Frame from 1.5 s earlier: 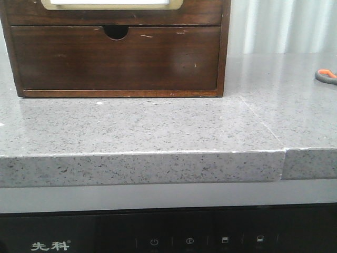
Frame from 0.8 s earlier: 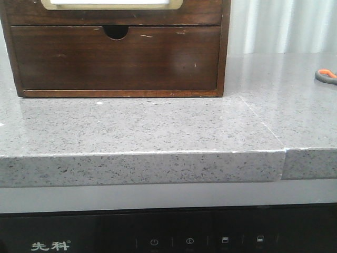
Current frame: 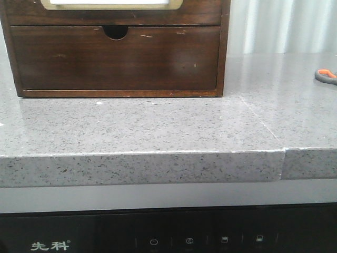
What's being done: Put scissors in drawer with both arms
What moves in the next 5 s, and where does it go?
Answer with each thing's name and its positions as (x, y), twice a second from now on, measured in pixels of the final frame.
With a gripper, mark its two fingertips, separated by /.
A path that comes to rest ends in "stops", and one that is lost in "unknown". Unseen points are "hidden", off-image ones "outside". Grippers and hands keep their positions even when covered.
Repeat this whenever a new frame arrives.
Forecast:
wooden drawer with white handle: (114, 12) (114, 12) (114, 12) (114, 12) (114, 12) (114, 12) (114, 12) (114, 12) (115, 13) (121, 15) (126, 18)
left gripper: outside outside outside outside outside outside outside outside (69, 12)/(62, 8) (46, 14)/(40, 9) (29, 17)/(23, 12)

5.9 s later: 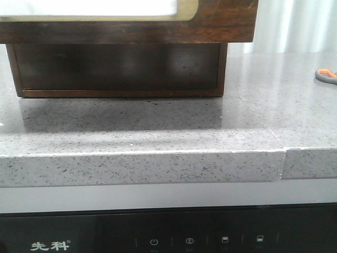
grey and orange scissors: (328, 76) (328, 76) (328, 76) (328, 76) (328, 76) (328, 76) (328, 76) (328, 76) (332, 13) hidden hidden

